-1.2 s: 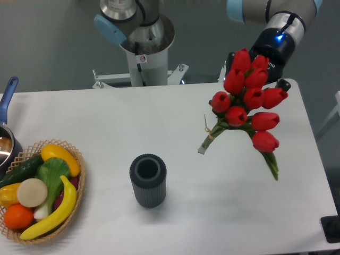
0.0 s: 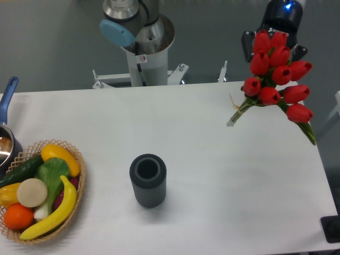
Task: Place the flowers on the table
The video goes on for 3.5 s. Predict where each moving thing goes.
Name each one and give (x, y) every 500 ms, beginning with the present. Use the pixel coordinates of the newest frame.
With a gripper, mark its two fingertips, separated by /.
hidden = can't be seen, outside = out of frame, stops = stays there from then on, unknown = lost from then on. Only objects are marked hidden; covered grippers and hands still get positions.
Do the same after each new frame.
red tulip bouquet: (273, 82) (274, 94) (269, 113) (259, 134) (244, 154) (229, 168) (214, 175) (208, 176)
gripper: (269, 85)/(255, 81) (269, 91)/(256, 88) (270, 101)/(258, 100) (259, 122)/(248, 120) (247, 139)/(238, 137) (231, 156)/(223, 153) (235, 163)/(217, 155) (260, 149)/(228, 140)

